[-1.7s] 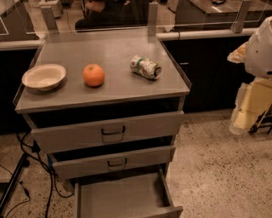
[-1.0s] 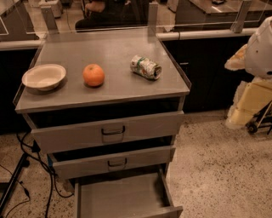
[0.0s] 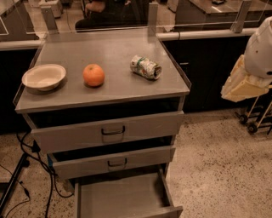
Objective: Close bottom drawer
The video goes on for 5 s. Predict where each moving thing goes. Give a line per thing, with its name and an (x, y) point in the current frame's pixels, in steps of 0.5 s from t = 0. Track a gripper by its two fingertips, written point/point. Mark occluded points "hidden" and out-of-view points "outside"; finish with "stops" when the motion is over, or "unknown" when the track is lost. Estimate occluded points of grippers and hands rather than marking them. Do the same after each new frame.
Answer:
robot gripper with yellow fingers: (222, 93)/(223, 97) (224, 101)/(226, 105) (226, 130)/(227, 134) (224, 161)/(225, 165) (216, 180)/(217, 184) (202, 190)/(203, 193) (188, 199)/(189, 203) (177, 207)/(179, 210) (174, 210)/(175, 213) (170, 214)/(172, 216) (169, 215)/(170, 216)

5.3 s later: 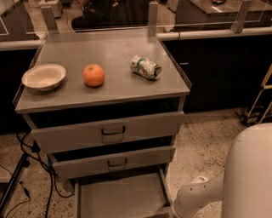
robot gripper with yellow fingers: (169, 215)/(170, 216) (167, 215)/(168, 216) (164, 215)/(166, 216) (163, 215)/(165, 216) (163, 215)/(164, 216) (160, 215)/(161, 216) (156, 215)/(158, 216) (152, 215)/(154, 216) stops

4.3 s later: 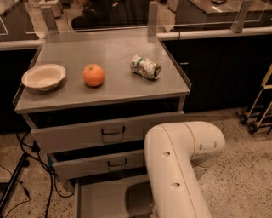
gray drawer with black handle: (124, 198) (123, 196) (121, 194) (120, 191) stops
robot gripper with yellow fingers: (151, 215)/(153, 216) (151, 215)/(152, 216) (150, 215)/(152, 216) (150, 215)/(152, 216) (150, 215)/(152, 216) (151, 214)/(153, 216) (151, 211)/(152, 214) (149, 208)/(151, 211) (146, 208)/(148, 210) stops

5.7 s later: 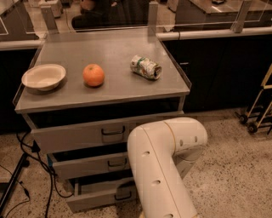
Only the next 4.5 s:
robot gripper with yellow fingers: (141, 210)/(142, 213) (140, 210)/(142, 213) (142, 209)/(143, 211) (141, 206)/(143, 208) (137, 201)/(139, 204) (134, 200)/(136, 202) (132, 199)/(134, 201) stops

